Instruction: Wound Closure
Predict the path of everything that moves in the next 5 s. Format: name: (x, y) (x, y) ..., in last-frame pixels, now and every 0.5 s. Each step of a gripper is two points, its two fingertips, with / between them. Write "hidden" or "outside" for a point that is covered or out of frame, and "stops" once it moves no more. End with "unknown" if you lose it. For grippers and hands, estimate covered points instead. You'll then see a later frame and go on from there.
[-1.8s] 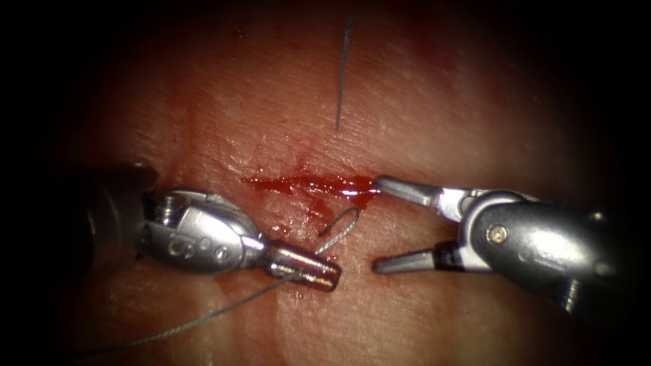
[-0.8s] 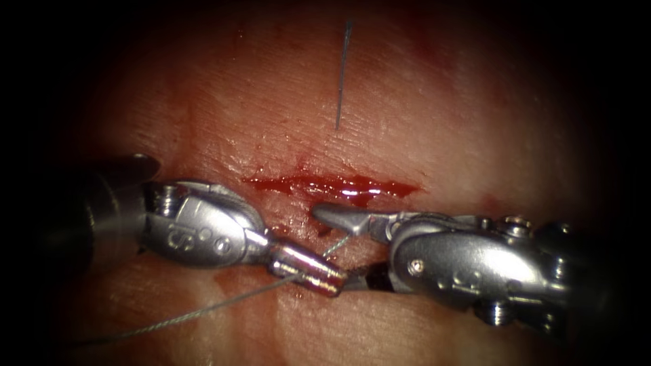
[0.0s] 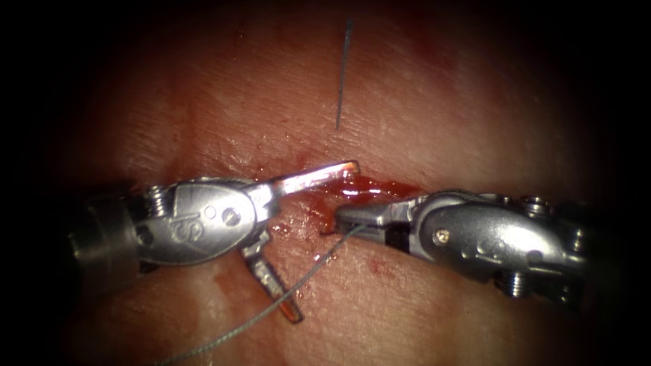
grey-blue suture thread: (315, 258) (311, 264) (313, 266) (316, 266) (320, 270) (327, 271) (325, 254) (323, 255) (315, 231) (305, 198) (298, 175)
left gripper: (358, 166)/(298, 320) (302, 210)/(250, 344) (295, 250)/(252, 360) (276, 291)/(256, 341) (265, 323)/(257, 340) (278, 318)/(271, 334) (287, 271)/(283, 287) (282, 272)/(278, 289) (294, 235)/(290, 251) (310, 187)/(308, 201) (324, 152)/(322, 165)
right gripper: (335, 213)/(335, 225) (357, 207)/(357, 219) (369, 203)/(369, 215) (377, 201)/(377, 213) (377, 203)/(377, 215) (385, 186)/(382, 238) (442, 170)/(438, 249) (479, 147)/(478, 173) (429, 161)/(429, 173) (360, 186)/(360, 197) (304, 200)/(305, 218)

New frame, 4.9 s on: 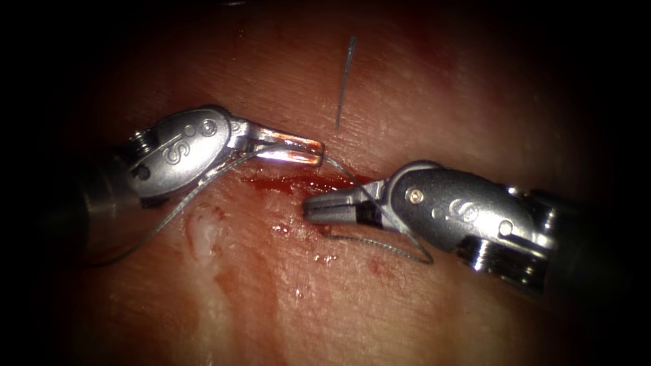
grey-blue suture thread: (297, 173) (300, 185) (302, 196) (300, 204) (300, 208) (294, 190) (288, 171) (280, 173) (283, 181) (287, 174) (290, 173)
curved suture needle: (236, 2) (236, 3) (236, 3) (236, 7) (237, 10) stops
left gripper: (323, 147)/(321, 161) (325, 171)/(323, 183) (322, 193)/(320, 206) (316, 212)/(313, 225) (320, 218)/(318, 233) (327, 182)/(324, 196) (333, 146)/(330, 160) (328, 139)/(326, 152) (318, 155)/(316, 166) (316, 163)/(312, 176) (317, 163)/(314, 176)
right gripper: (304, 205)/(305, 216) (306, 177)/(306, 226) (310, 148)/(308, 228) (314, 136)/(307, 207) (308, 140)/(296, 201) (292, 159)/(282, 221) (277, 178)/(267, 241) (271, 192)/(264, 257) (289, 174)/(279, 236) (320, 133)/(305, 178) (330, 124)/(311, 160)

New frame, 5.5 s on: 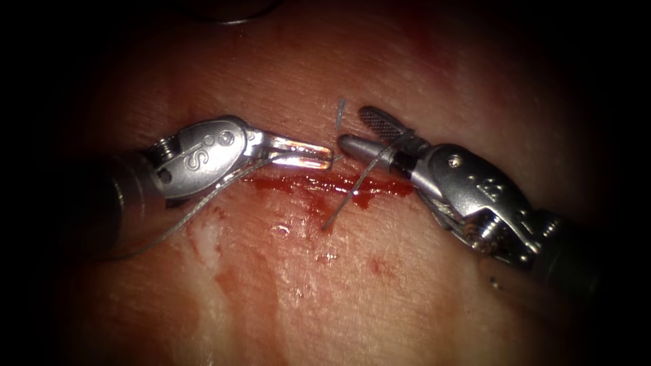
grey-blue suture thread: (293, 166) (287, 166) (279, 155) (271, 145) (262, 134) (273, 124) (283, 114) stops
left gripper: (333, 153)/(331, 166) (330, 151)/(328, 164) (325, 121)/(323, 134) (321, 91)/(319, 104) (317, 61)/(315, 74) (331, 31)/(329, 42) (344, 0)/(343, 9) outside outside outside outside
right gripper: (360, 111)/(339, 141) (345, 98)/(313, 133) (337, 123)/(314, 149) (329, 148)/(314, 166) (320, 173)/(314, 182) (312, 207)/(306, 218) (304, 242)/(297, 253) (304, 246)/(296, 258) (302, 255)/(295, 265) (296, 258)/(289, 269) (292, 262)/(284, 272)

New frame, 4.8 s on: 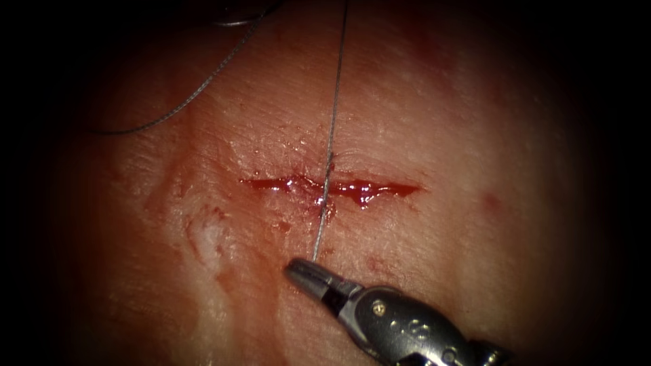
grey-blue suture thread: (283, 116) (283, 118) (282, 127) (273, 131) (271, 137) (268, 156) (267, 184) (269, 182) (273, 180) (275, 182) (276, 185)
curved suture needle: (238, 16) (237, 18) (229, 15) (246, 66) (244, 74) (239, 79) (235, 85) stops
left gripper: outside outside outside (320, 18)/(318, 35) (313, 61)/(310, 77) (303, 131)/(299, 146) (302, 181)/(299, 196) (298, 172)/(294, 185) stops
right gripper: (293, 260)/(286, 270) (291, 263)/(281, 280) (303, 263)/(269, 329) (304, 224)/(277, 295) (294, 167)/(275, 215) (272, 131)/(262, 148) (256, 101)/(254, 110) (273, 121)/(273, 131) (300, 155)/(310, 177) (296, 182)/(332, 229) (301, 200)/(355, 252)

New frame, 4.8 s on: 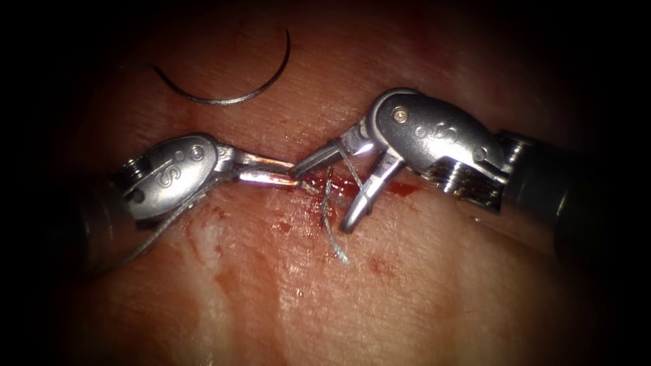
grey-blue suture thread: (275, 184) (275, 186) (270, 185) (269, 201) (268, 276) (277, 280) (285, 273) (293, 260) (294, 259) (292, 261) (285, 237)
curved suture needle: (237, 89) (237, 89) (237, 89) (236, 92) (228, 103) (224, 114) (220, 122) (206, 148) (201, 162) (199, 170) (200, 174)
left gripper: (300, 171)/(297, 182) (305, 169)/(301, 182) (306, 167)/(302, 180) (296, 192)/(292, 206) (258, 309)/(253, 325) (245, 348)/(240, 363) (240, 362)/(235, 365) outside outside (240, 316)/(236, 333) (263, 266)/(259, 284)
right gripper: (292, 174)/(346, 231) (307, 228)/(359, 271) (299, 237)/(332, 265) (312, 239)/(322, 248) (322, 207)/(331, 217) (335, 162)/(343, 173) (340, 144)/(347, 155) (340, 138)/(348, 149) (386, 115)/(392, 103) (444, 87)/(446, 45) (415, 100)/(414, 70)

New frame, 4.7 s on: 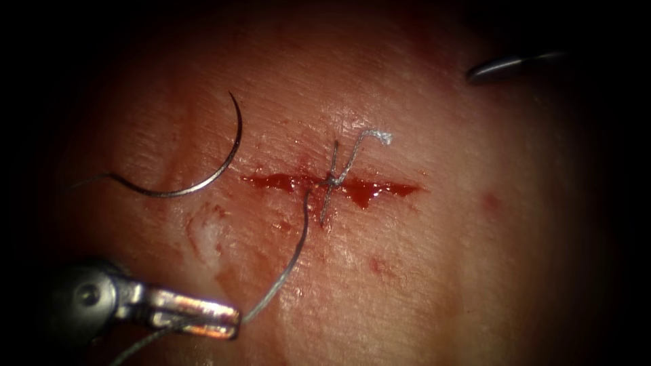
grey-blue suture thread: (292, 261) (280, 220) (267, 179) (266, 182) (268, 206) (265, 216) (265, 223) (262, 230) (260, 234) (248, 214) (239, 162)
curved suture needle: (198, 174) (201, 175) (203, 176) (203, 177) (202, 181) (200, 191) (200, 199) stops
left gripper: (240, 316)/(236, 333) (278, 233)/(274, 250) (316, 150)/(312, 167) (339, 128)/(335, 143) (345, 152)/(341, 165) (340, 181)/(336, 194) (336, 198)/(333, 211) (339, 201)/(335, 216) (337, 206)/(334, 221) (308, 185)/(305, 198) (299, 112)/(296, 125)
right gripper: (467, 76)/(468, 22) (380, 115)/(379, 102) (294, 154)/(289, 182) (273, 178)/(267, 224) (305, 174)/(295, 216) (340, 154)/(322, 187) (349, 148)/(324, 179) (344, 135)/(311, 172) (325, 132)/(306, 153) (319, 148)/(312, 158) (321, 176)/(315, 187)

